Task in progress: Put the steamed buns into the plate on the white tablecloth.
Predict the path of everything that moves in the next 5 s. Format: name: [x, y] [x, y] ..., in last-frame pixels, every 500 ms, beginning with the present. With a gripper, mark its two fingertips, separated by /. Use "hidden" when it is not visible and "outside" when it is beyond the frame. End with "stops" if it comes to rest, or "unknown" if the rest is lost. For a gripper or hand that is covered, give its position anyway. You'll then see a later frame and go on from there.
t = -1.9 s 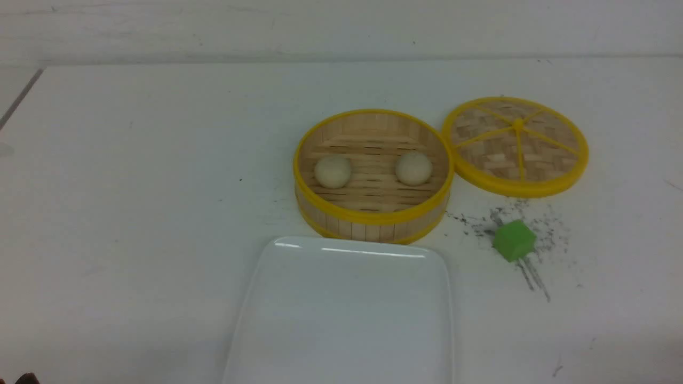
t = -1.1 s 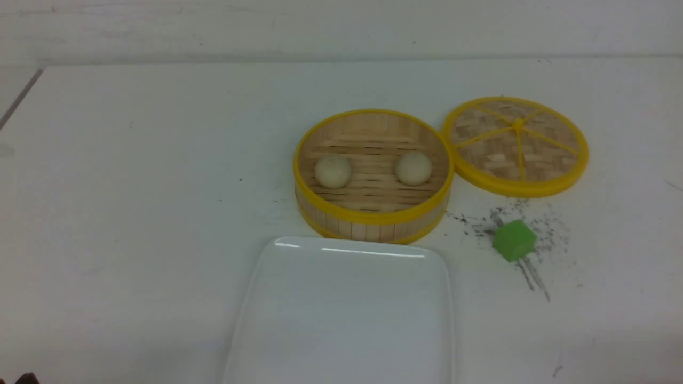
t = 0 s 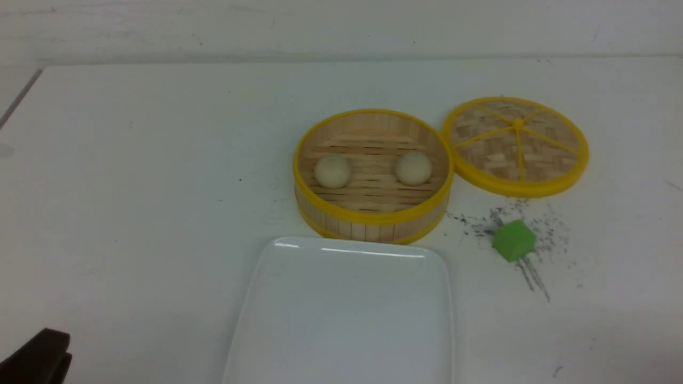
white steamed bun: [414, 167] [414, 167] [414, 167] [414, 167] [414, 167] [423, 160] [461, 201] [424, 291] [408, 326] stops
robot's left gripper: [51, 356]/[50, 338] [3, 295]/[5, 291] [119, 345]/[119, 344] [131, 332]/[133, 331] [129, 333]/[134, 331] [127, 333]/[134, 330] [126, 334]/[134, 330] [116, 329]/[129, 324] [135, 248]/[167, 237] [291, 181]/[318, 178] [318, 154]/[341, 155]
robot's right gripper: outside outside [665, 325]/[665, 325] [456, 219]/[464, 218] [405, 165]/[432, 156] [424, 154]/[426, 153] [460, 192]/[465, 190] [389, 322]/[418, 306] [518, 235]/[540, 218] outside outside

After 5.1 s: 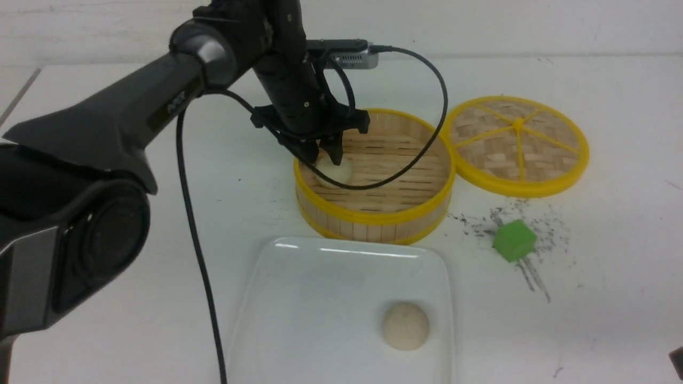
white steamed bun: [335, 171] [332, 170] [276, 54] [273, 294] [313, 303] [314, 316] stops
robot's left gripper: [318, 157]/[340, 158] [328, 167]/[330, 167] [272, 50]/[274, 50] [268, 285]/[270, 285] [303, 296]/[315, 298] [297, 272]/[332, 278] [307, 262]/[312, 263] [310, 263]/[310, 263] [308, 269]/[308, 269] [304, 224]/[305, 224] [198, 149]/[200, 150]
robot's right gripper: [682, 363]/[682, 363] [676, 358]/[677, 358] [678, 381]/[681, 380] [666, 371]/[669, 369] [670, 370]/[675, 367] outside outside outside outside outside outside

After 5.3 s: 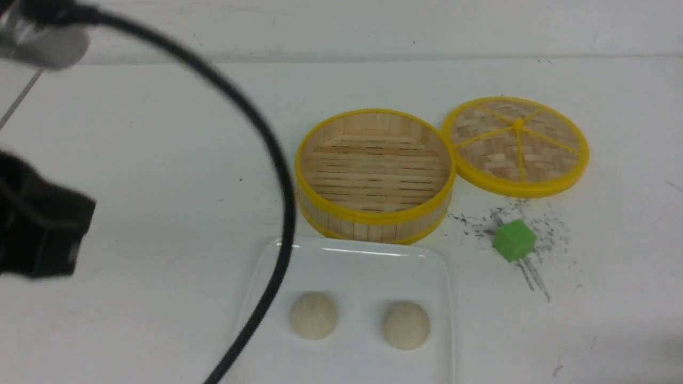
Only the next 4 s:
robot's left gripper: [80, 205]/[83, 206] [120, 291]/[121, 291] [138, 309]/[141, 309] [56, 320]/[61, 320] outside stops

